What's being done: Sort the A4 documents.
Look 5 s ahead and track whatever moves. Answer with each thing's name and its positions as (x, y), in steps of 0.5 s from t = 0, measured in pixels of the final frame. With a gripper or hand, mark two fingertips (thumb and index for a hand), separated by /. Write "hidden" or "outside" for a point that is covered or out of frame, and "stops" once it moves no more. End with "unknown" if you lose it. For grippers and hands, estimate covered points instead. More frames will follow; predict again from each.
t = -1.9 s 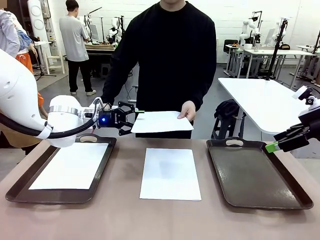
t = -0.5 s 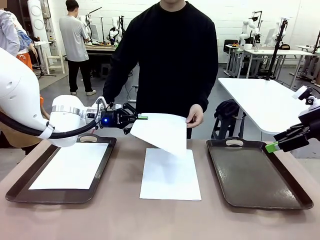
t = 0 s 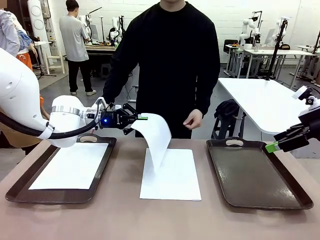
white A4 sheet: (158, 133) (155, 134) (155, 134) (150, 136) (136, 144) (123, 151) (108, 163) (93, 159) (85, 162) (77, 163) (75, 163)
hand on the right: (183, 124)/(186, 126) (190, 138)/(194, 139) stops
robot's left gripper: (148, 120)/(148, 120) (148, 120)/(148, 120) (148, 120)/(148, 120) (148, 120)/(148, 120) (148, 120)/(147, 120) (121, 132)/(121, 132) (99, 149)/(99, 149) (80, 150)/(80, 150) (77, 153)/(76, 154) (68, 151)/(68, 151) (67, 150)/(64, 152)

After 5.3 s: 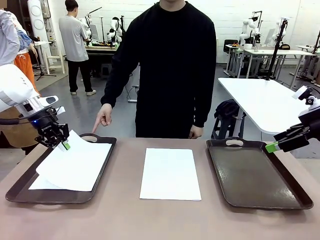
hand on the left: (109, 124)/(93, 133) (109, 124)/(93, 133) (109, 123)/(93, 133) (123, 126)/(114, 130) (131, 131)/(127, 132) (136, 135)/(132, 136) stops
robot's left gripper: (69, 148)/(61, 152) (68, 143)/(50, 150) (69, 143)/(50, 151) (69, 144)/(50, 151) (69, 144)/(50, 151) (69, 144)/(50, 151) (69, 115)/(52, 121) (70, 114)/(59, 119) (65, 116)/(53, 113) (71, 124)/(62, 118) (64, 125)/(58, 120)

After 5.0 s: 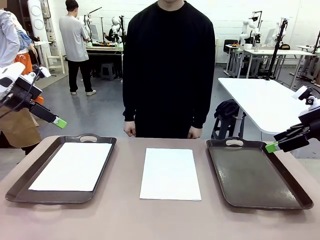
white A4 sheet: (170, 173) (170, 173) (170, 173) (169, 173) (167, 167) (157, 137) (157, 134) (158, 131) (159, 129) (164, 130) (168, 131)
hand on the left: (134, 136)/(130, 136) (134, 136)/(130, 136) (143, 142)/(136, 147) (148, 146)/(141, 150) (147, 145)/(142, 146) (137, 127)/(131, 128) (139, 125)/(134, 126) (141, 122)/(136, 124) (137, 119)/(135, 122) (113, 122)/(104, 128) (104, 124)/(88, 132)
hand on the right: (188, 137)/(191, 139) (186, 138)/(190, 139) (182, 139)/(190, 147) (178, 141)/(187, 150) (174, 140)/(182, 147) (170, 125)/(175, 127) (171, 124)/(177, 126) (173, 123)/(178, 125) (172, 122)/(178, 123) (174, 123)/(179, 124) (179, 122)/(184, 123)

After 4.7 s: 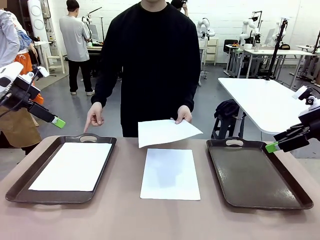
white A4 sheet: (166, 132) (169, 131) (171, 129) (173, 127) (170, 127) (170, 126) (168, 125) (167, 125) (166, 126) stops
hand on the left: (100, 124)/(84, 132) (106, 124)/(90, 132) stops
hand on the right: (175, 124)/(180, 125) (182, 121)/(186, 122) (184, 121)/(189, 122) (186, 120)/(191, 121) (184, 120)/(190, 121) (183, 119)/(189, 121) (182, 119)/(189, 120) (181, 119)/(188, 120) stops
robot's left gripper: (63, 125)/(56, 120) (63, 125)/(56, 120) (63, 125)/(56, 120) (86, 137)/(75, 140) (111, 121)/(99, 133) (126, 120)/(114, 136) (134, 112)/(125, 130) (146, 114)/(137, 133) (150, 111)/(143, 130) (152, 115)/(145, 134) (151, 117)/(148, 127)

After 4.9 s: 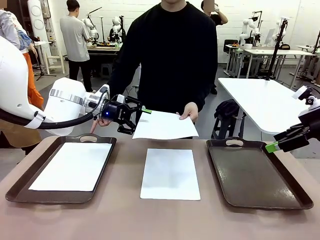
white A4 sheet: (164, 125) (163, 125) (165, 123) (160, 127) (156, 132) (154, 134) (155, 134) (155, 134) (135, 140) (110, 148) (96, 151)
hand on the right: (179, 119)/(186, 121) (179, 119)/(186, 120) (179, 118)/(186, 119) (185, 123)/(190, 124) (191, 129)/(195, 129) (194, 133)/(197, 133) (193, 135)/(196, 136) (192, 137)/(195, 138) stops
robot's left gripper: (151, 116)/(148, 128) (152, 119)/(152, 121) (152, 119)/(152, 119) (151, 122)/(151, 123) (152, 121)/(152, 122) (152, 121)/(152, 122) (152, 121)/(152, 122) (152, 121)/(152, 122) (142, 124)/(142, 124) (108, 134)/(108, 134) (96, 137)/(96, 137)

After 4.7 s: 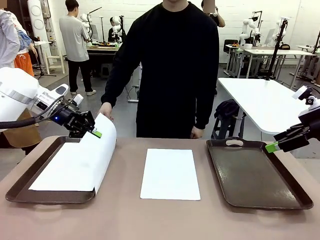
white A4 sheet: (99, 151) (94, 152) (88, 153) (83, 155) (79, 157) (76, 159) stops
robot's left gripper: (101, 136)/(101, 137) (91, 138)/(90, 138) (79, 140)/(79, 140) (73, 150)/(72, 150) (69, 150)/(69, 150) (69, 148)/(69, 149) (65, 150)/(65, 150) (70, 149)/(70, 149) (70, 149)/(70, 149) (74, 146)/(67, 151) (73, 144)/(59, 152)

